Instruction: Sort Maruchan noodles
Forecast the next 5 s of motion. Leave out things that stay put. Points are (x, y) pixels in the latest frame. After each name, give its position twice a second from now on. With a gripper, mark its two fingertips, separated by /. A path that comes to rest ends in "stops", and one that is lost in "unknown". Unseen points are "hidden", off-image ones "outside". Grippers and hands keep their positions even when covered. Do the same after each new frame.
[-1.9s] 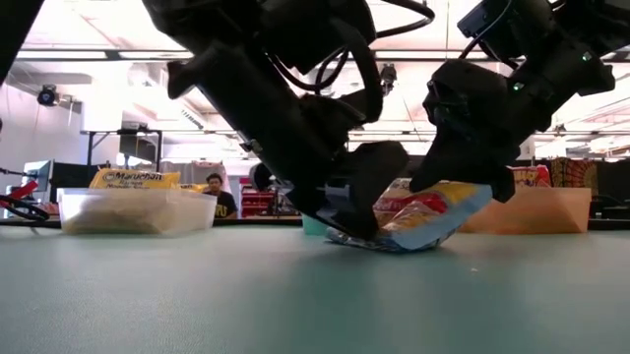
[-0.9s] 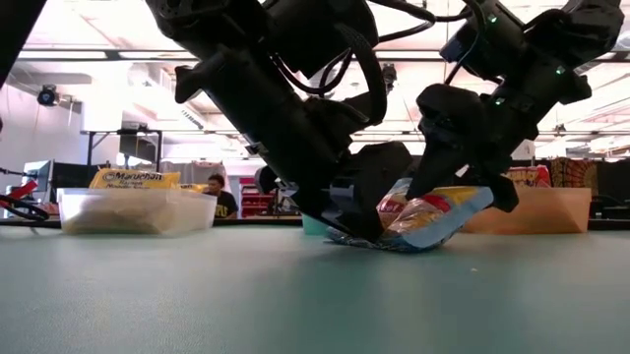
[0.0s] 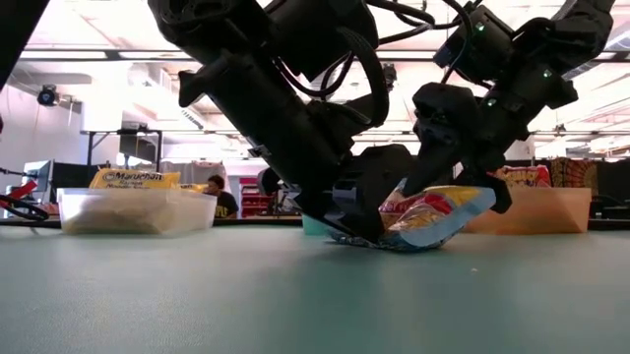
blue and yellow ramen packet: (412, 217) (411, 216) (411, 216) (410, 214) (410, 209) (410, 199) (410, 189) (404, 147) (394, 135) (394, 161) (393, 173)
robot's left gripper: (363, 244)/(378, 249) (365, 243)/(379, 247) (368, 238)/(383, 242) (363, 218)/(377, 221) (357, 209)/(372, 211) (349, 205)/(364, 207) (316, 205)/(330, 208) (299, 208)/(312, 212) stops
robot's right gripper: (409, 192)/(428, 218) (394, 198)/(412, 228) (395, 205)/(410, 229) (400, 212)/(408, 225) (409, 212)/(413, 220) (411, 211)/(414, 216) (414, 196)/(416, 201) (399, 140)/(400, 143) (391, 123)/(393, 124) (384, 140)/(389, 140) (375, 126)/(385, 126)

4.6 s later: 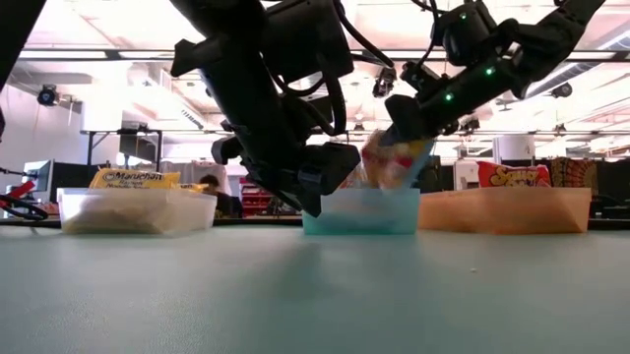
blue and yellow ramen packet: (395, 167) (392, 174) (389, 181) stops
orange and red noodle packet: hidden hidden hidden hidden hidden hidden hidden (5, 221) (189, 228) (319, 229) (345, 229)
robot's left gripper: (302, 206)/(315, 211) (303, 208)/(316, 212) (302, 198)/(311, 202) (158, 154)/(155, 150) outside outside outside outside (136, 236)/(133, 239) (295, 196)/(297, 191) (275, 239)/(271, 228)
robot's right gripper: (382, 140)/(388, 139) (378, 128)/(388, 129) (387, 118)/(394, 125) (401, 96)/(404, 109) (409, 90)/(411, 103) (413, 95)/(415, 108) (418, 103)/(420, 114) (419, 105)/(421, 116) (419, 105)/(421, 116) (429, 117)/(431, 127) (433, 122)/(434, 131)

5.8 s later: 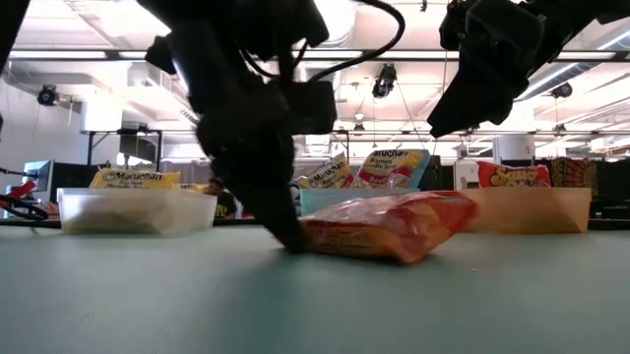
orange and red noodle packet: (382, 226) (413, 224) (437, 223) (438, 223) (438, 221) (431, 212) stops
robot's left gripper: (297, 252)/(298, 253) (314, 247)/(316, 244) (396, 178)/(402, 173) (379, 211)/(386, 209) (374, 241)/(381, 242) (365, 257)/(371, 259) (361, 262)/(367, 264) (362, 258)/(369, 260) (365, 255)/(372, 258) (368, 253)/(374, 255) (377, 214)/(385, 213)
robot's right gripper: (432, 122)/(435, 131) (439, 129)/(442, 138) (451, 136)/(455, 146) (477, 151)/(481, 161) (498, 153)/(498, 164) (506, 175)/(513, 185) (453, 133)/(467, 162) (434, 140)/(452, 176) (412, 173)/(434, 207) (408, 187)/(428, 216) (416, 197)/(429, 216)

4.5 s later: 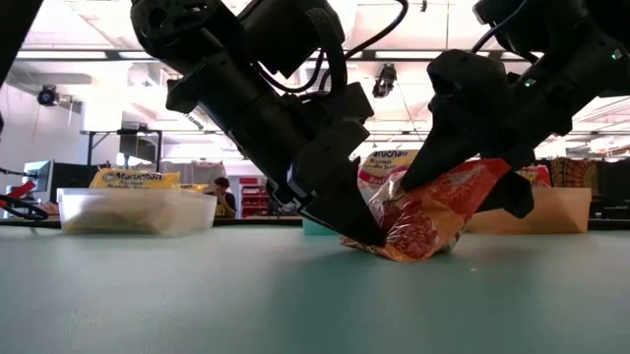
orange and red noodle packet: (428, 210) (429, 213) (431, 202) (435, 168) (422, 113) (430, 112) (461, 143) (469, 158) (472, 171) (475, 184) (476, 193)
robot's left gripper: (368, 253)/(374, 255) (377, 214)/(385, 213) (352, 197)/(359, 195) (342, 180)/(349, 179) (340, 179)/(347, 179) (339, 178)/(346, 178) (338, 178)/(345, 178) (338, 178)/(345, 178) (338, 178)/(345, 178) (320, 165)/(326, 166) (248, 117)/(253, 115)
robot's right gripper: (408, 187)/(428, 216) (416, 197)/(429, 216) (423, 194)/(434, 210) (424, 151)/(433, 167) (409, 95)/(419, 109) (422, 97)/(435, 104) (448, 125)/(463, 127) (461, 144)/(475, 145) (459, 150)/(474, 150) (447, 146)/(460, 151) (443, 100)/(451, 110)

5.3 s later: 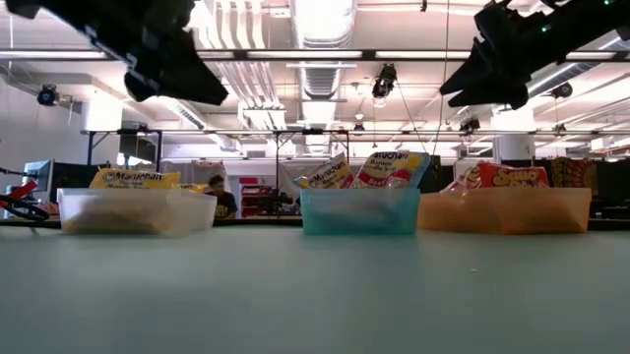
robot's left gripper: (223, 101)/(227, 97) (192, 111)/(195, 105) (176, 145)/(180, 139) (169, 162)/(173, 156) (169, 163)/(173, 157) (169, 164)/(173, 158) (169, 163)/(173, 157) (168, 164)/(172, 159) (169, 164)/(172, 158) (170, 152)/(174, 146) (169, 116)/(171, 106)
robot's right gripper: (442, 92)/(450, 102) (444, 82)/(450, 94) (457, 97)/(461, 112) (461, 115)/(466, 129) (466, 148)/(473, 157) (471, 128)/(476, 137) (481, 122)/(484, 133) (486, 104)/(488, 114) (498, 131)/(500, 141) stops

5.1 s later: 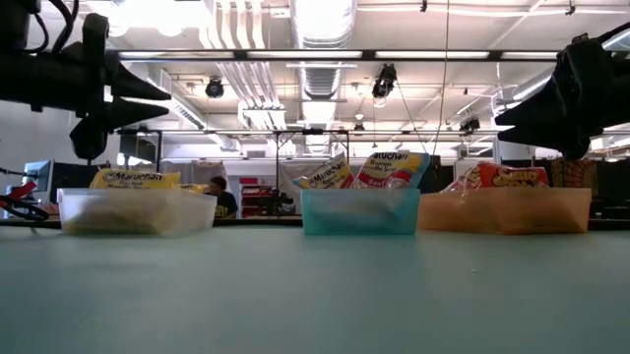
robot's left gripper: (168, 110)/(170, 100) (162, 90)/(162, 78) (157, 82)/(157, 70) stops

